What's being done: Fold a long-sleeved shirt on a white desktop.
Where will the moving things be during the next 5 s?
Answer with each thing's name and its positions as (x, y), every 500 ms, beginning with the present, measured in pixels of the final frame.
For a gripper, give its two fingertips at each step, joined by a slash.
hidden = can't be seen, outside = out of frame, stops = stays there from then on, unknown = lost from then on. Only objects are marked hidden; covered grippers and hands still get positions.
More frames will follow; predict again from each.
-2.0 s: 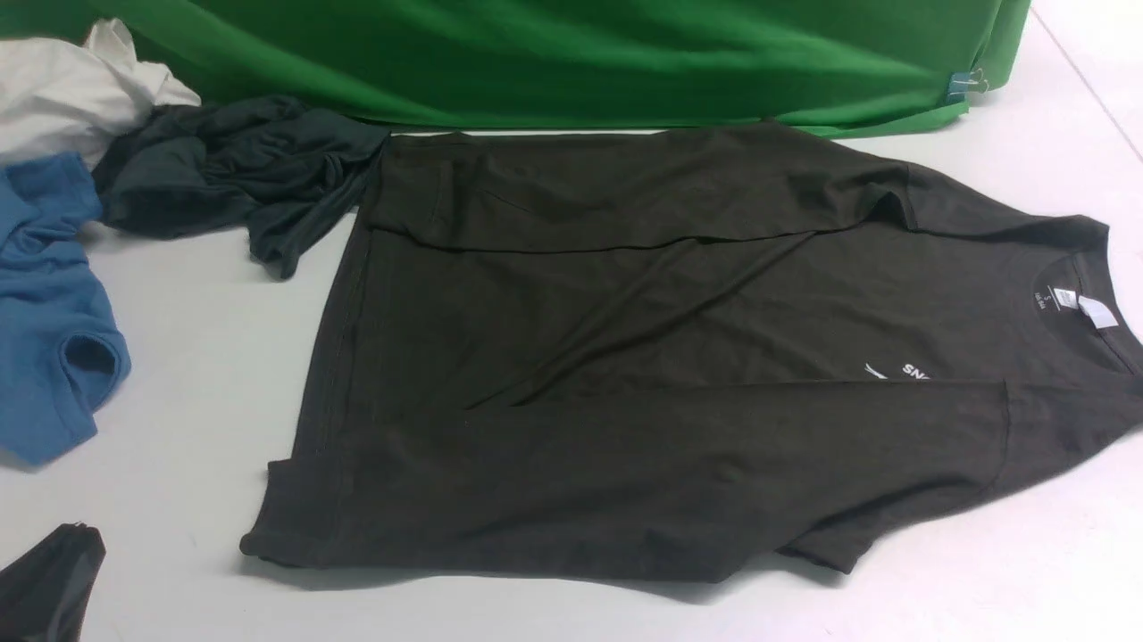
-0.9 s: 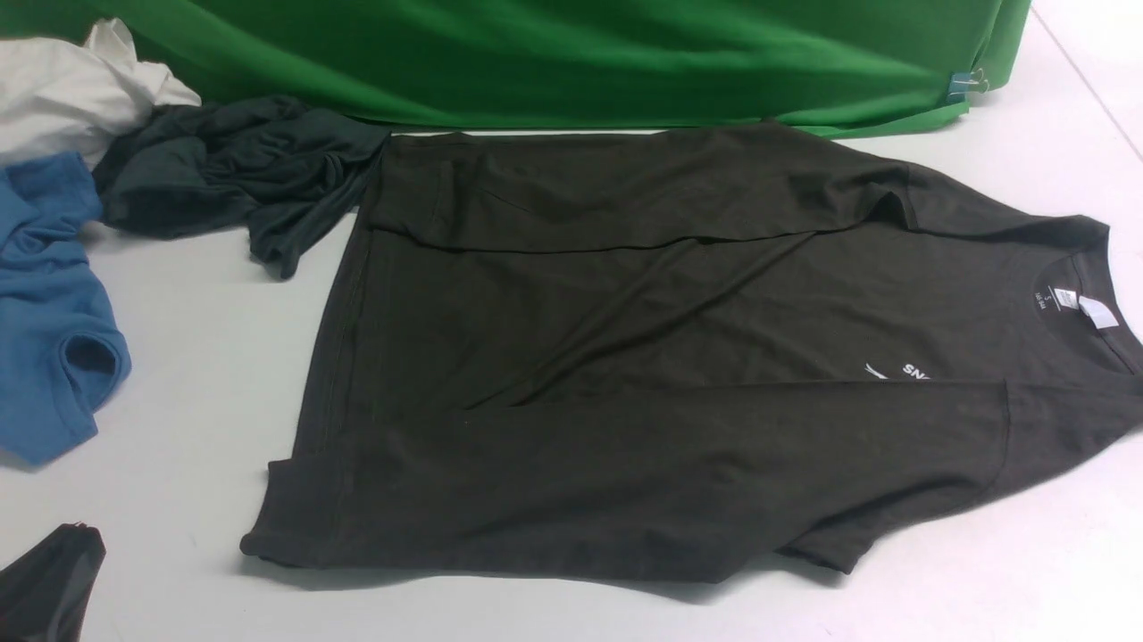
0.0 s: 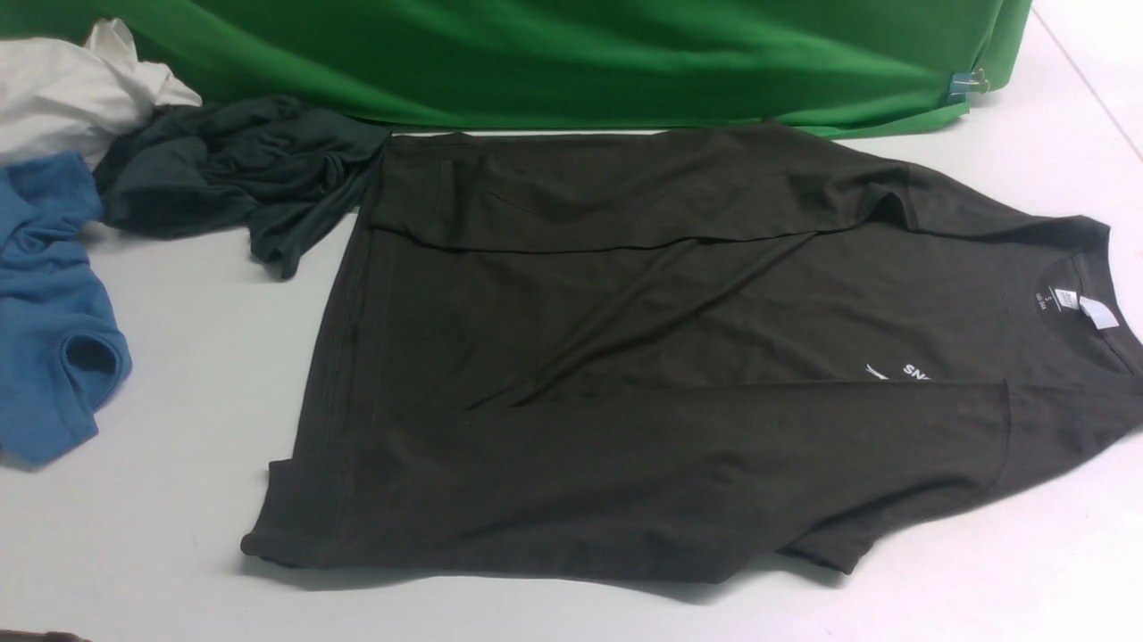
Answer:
robot's left gripper: outside outside outside (218, 251)/(229, 251) (304, 375)/(346, 412) (337, 441)/(371, 472) (352, 455)/(354, 458) (366, 289)/(368, 291) (373, 257)/(378, 261) (337, 220)/(405, 219) (345, 225)/(398, 194)
robot's right gripper: outside outside outside (1023, 204)/(1063, 199) (948, 376)/(985, 363) (948, 378)/(984, 364) (947, 378)/(984, 364) (940, 361)/(977, 347) (938, 355)/(975, 342) (929, 333)/(966, 321) (911, 265)/(949, 255)

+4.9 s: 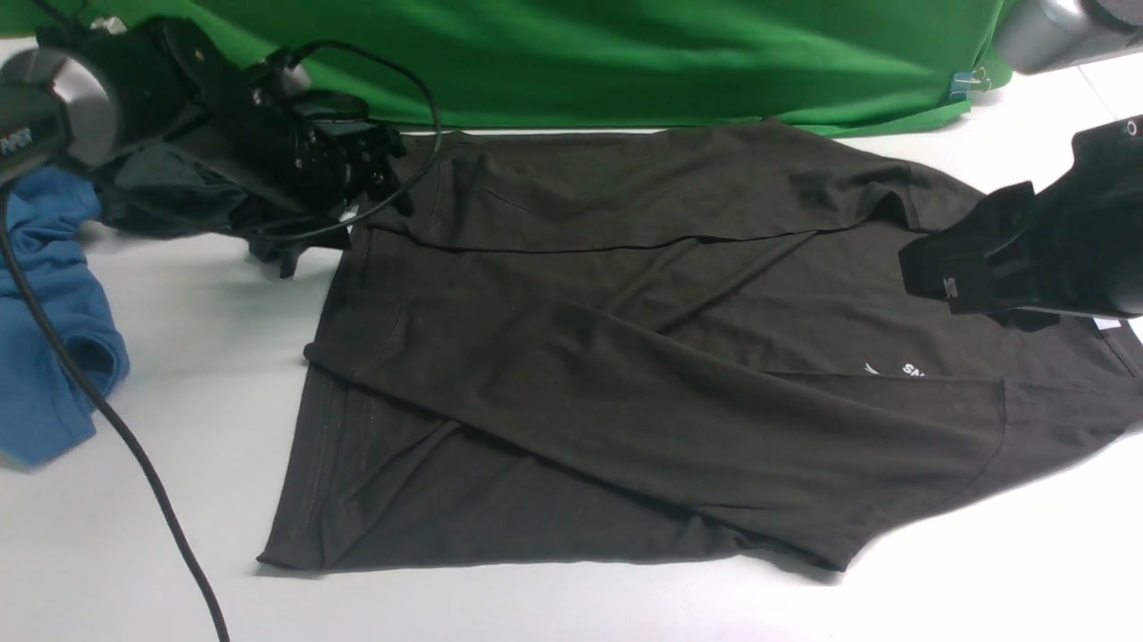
robot's left gripper: (348, 234)/(404, 205) (361, 217)/(408, 190) (381, 217)/(394, 210) (393, 173)/(399, 171) (352, 199)/(374, 189) (360, 215)/(396, 200) (383, 211)/(407, 201) (398, 198)/(402, 196) (360, 138)/(364, 137) (303, 159)/(308, 158) (273, 316)/(297, 312)

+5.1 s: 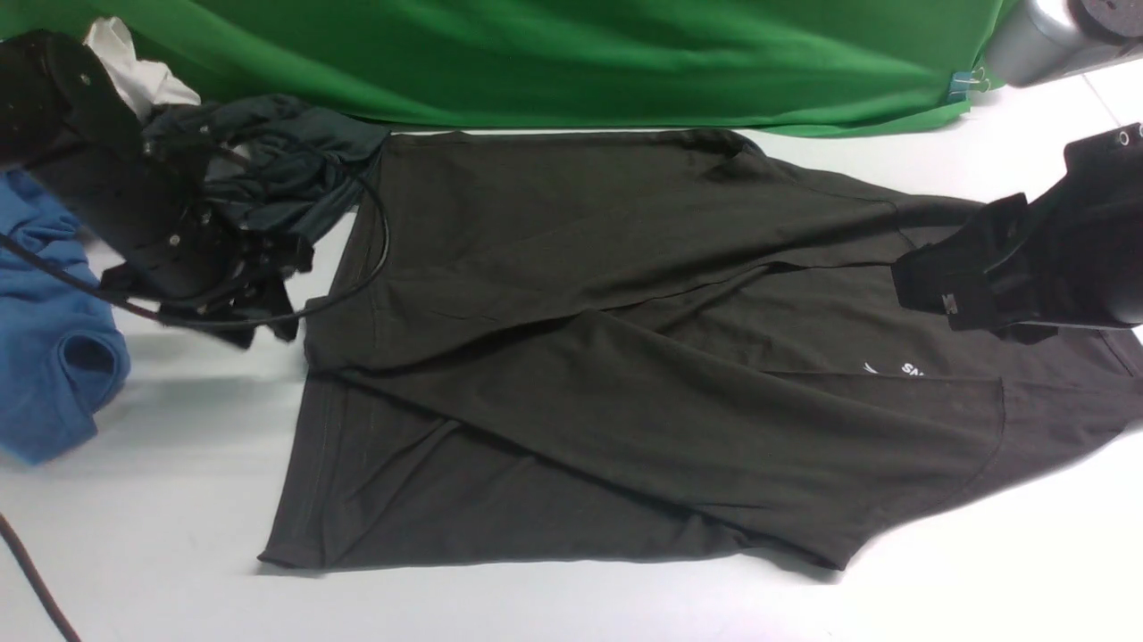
black long-sleeved shirt: (672, 353) (672, 353) (673, 354) (674, 354) (678, 357) (684, 361) (694, 358) (694, 331) (693, 311) (693, 298) (693, 298)
robot's left gripper: (254, 330)/(290, 325) (224, 571)/(312, 541) (301, 543)/(340, 526) (301, 533)/(307, 531) (294, 525)/(299, 524) (281, 509)/(287, 508) (217, 491)/(224, 490) (227, 272)/(234, 271) (318, 147)/(325, 145) (328, 137)/(400, 122) (269, 298)/(344, 249)
robot's right gripper: (908, 279)/(944, 267) (911, 277)/(948, 263) (875, 341)/(907, 321) (875, 544)/(909, 479) (819, 576)/(845, 521) (859, 562)/(863, 555) (911, 504)/(916, 497) (859, 274)/(864, 268) (774, 161)/(779, 156) (771, 153)/(833, 118) (904, 124)/(995, 111)

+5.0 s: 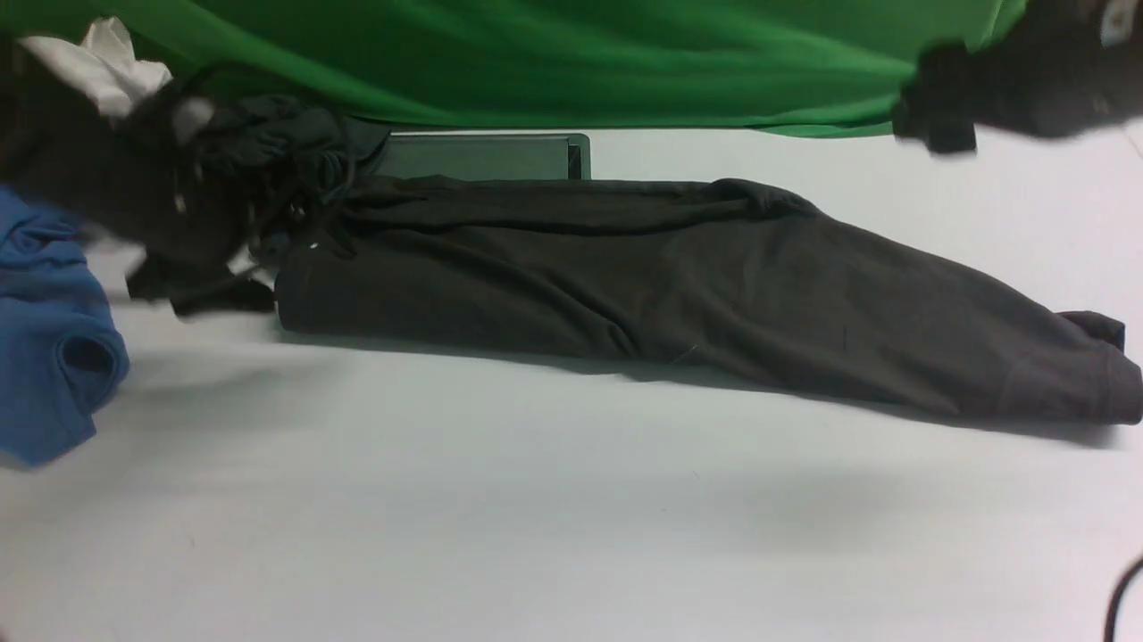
black long-sleeved shirt: (693, 298) (693, 298) (693, 299) (636, 332) (659, 360) (760, 372) (861, 383) (871, 385) stops
robot's left gripper: (269, 298)/(344, 249) (280, 355)/(328, 285) (329, 323)/(366, 267) (300, 372)/(309, 360) (126, 313)/(135, 299) (693, 81)/(710, 75) (1036, 412)/(1078, 420) (823, 195)/(922, 217) (456, 218)/(550, 239) (616, 426)/(698, 423) (666, 452)/(705, 449)
robot's right gripper: (904, 124)/(995, 111) (916, 210)/(1006, 194) (918, 214)/(1008, 196) (913, 209)/(956, 201) (980, 116)/(984, 115) (976, 120)/(986, 118) (977, 172)/(993, 169) outside (1006, 92)/(1053, 81) (850, 326)/(896, 312) (889, 415)/(935, 390)

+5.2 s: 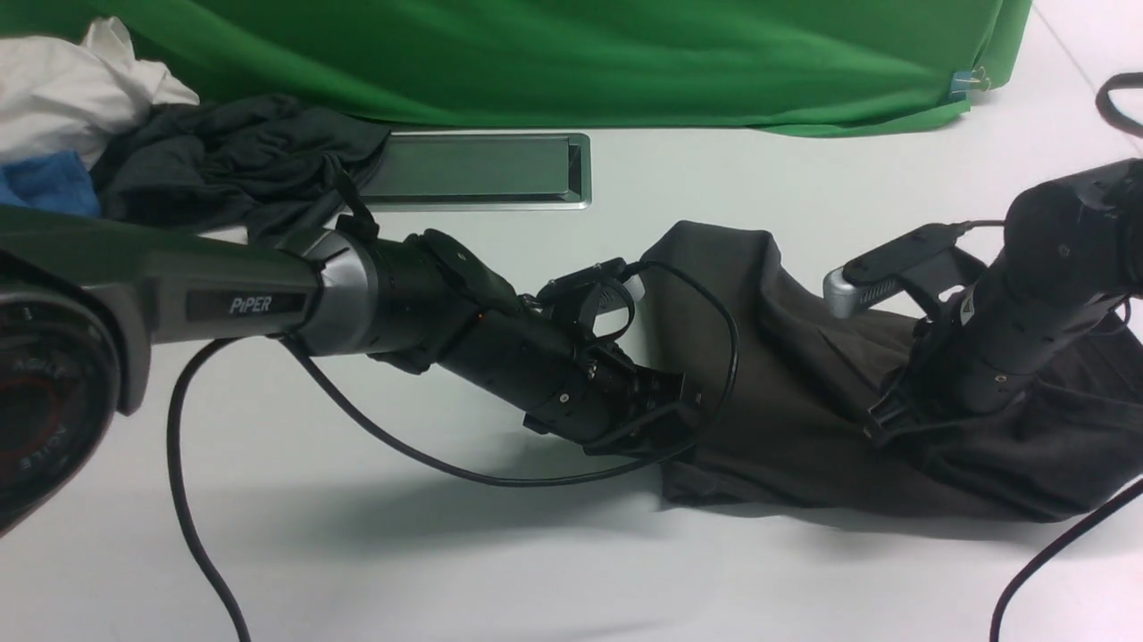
black long-sleeved shirt: (877, 391) (882, 395) (884, 403) (884, 401) (864, 394) (730, 352) (597, 310) stops
robot's left gripper: (678, 456)/(687, 456) (675, 476)/(682, 476) (673, 478)/(680, 478) (670, 481)/(677, 481) (643, 467)/(650, 467) (435, 374)/(442, 374) (343, 358)/(387, 353) (192, 244)/(301, 237) outside/(65, 368) outside outside
robot's right gripper: (894, 438)/(925, 421) (998, 237)/(1003, 235) (1092, 178)/(1128, 171) (994, 198)/(1007, 196) (869, 402)/(871, 402) (663, 321)/(666, 320) (628, 255)/(641, 251) outside outside outside outside

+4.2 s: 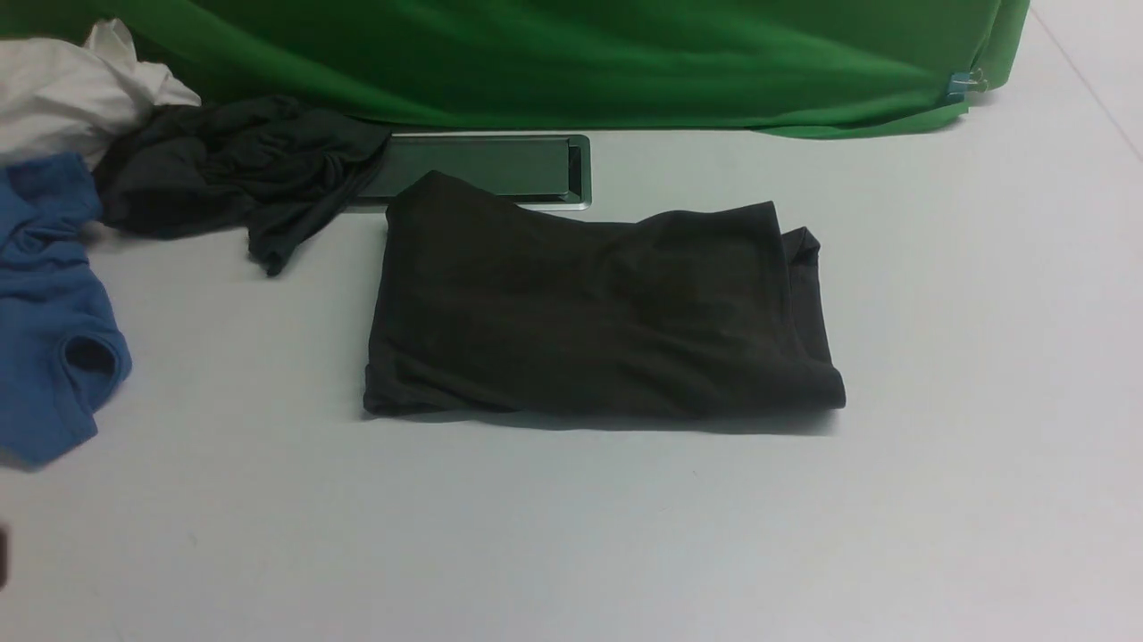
robot's left gripper: outside outside outside outside (68, 547)/(72, 547) stops

